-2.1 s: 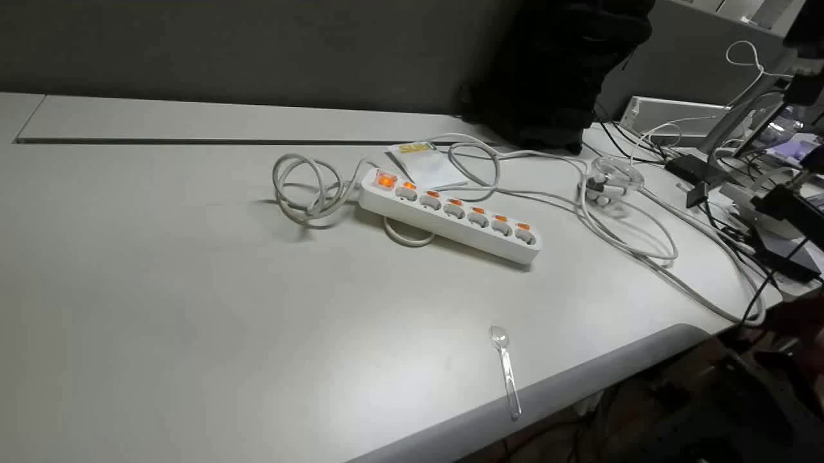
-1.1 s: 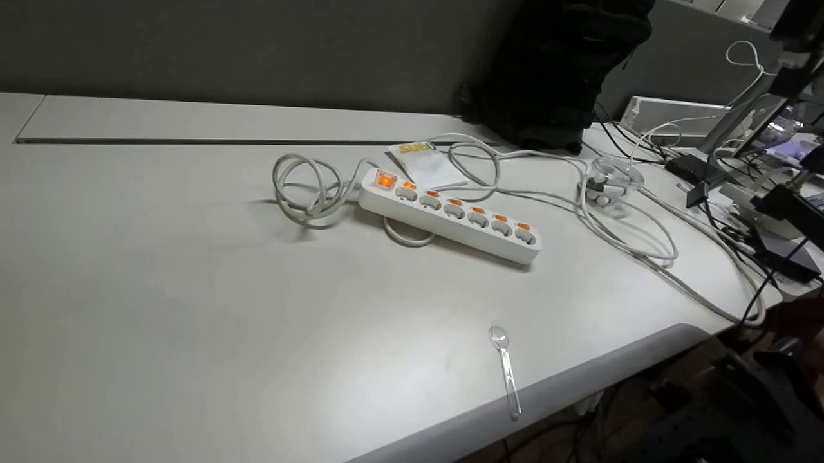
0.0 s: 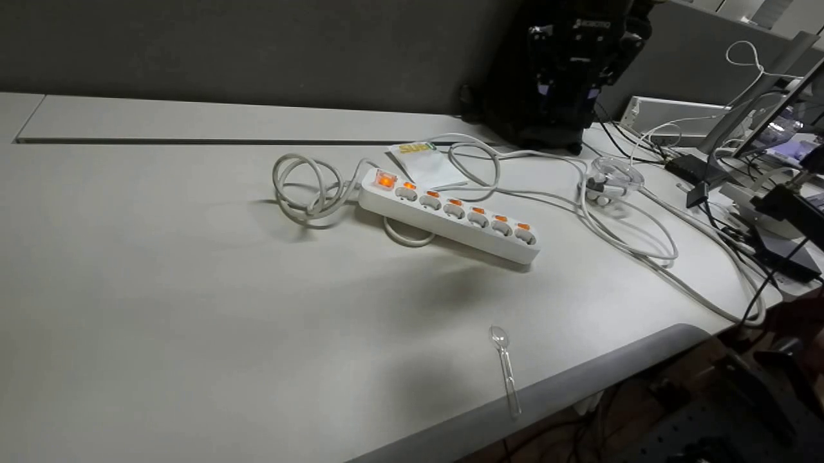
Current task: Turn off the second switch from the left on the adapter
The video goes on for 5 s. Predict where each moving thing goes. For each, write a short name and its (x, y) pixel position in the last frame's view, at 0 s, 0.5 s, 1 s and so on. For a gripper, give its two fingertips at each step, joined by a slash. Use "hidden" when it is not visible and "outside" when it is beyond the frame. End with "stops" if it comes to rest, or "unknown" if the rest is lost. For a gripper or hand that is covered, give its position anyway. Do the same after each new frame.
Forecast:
gripper: (578, 111)/(546, 108) (481, 138)/(480, 138) (464, 148)/(463, 148) (463, 149)/(462, 149) (433, 161)/(432, 161) (406, 172)/(406, 172) (405, 172)/(405, 172) (417, 176)/(416, 176) (415, 184)/(415, 184) stops

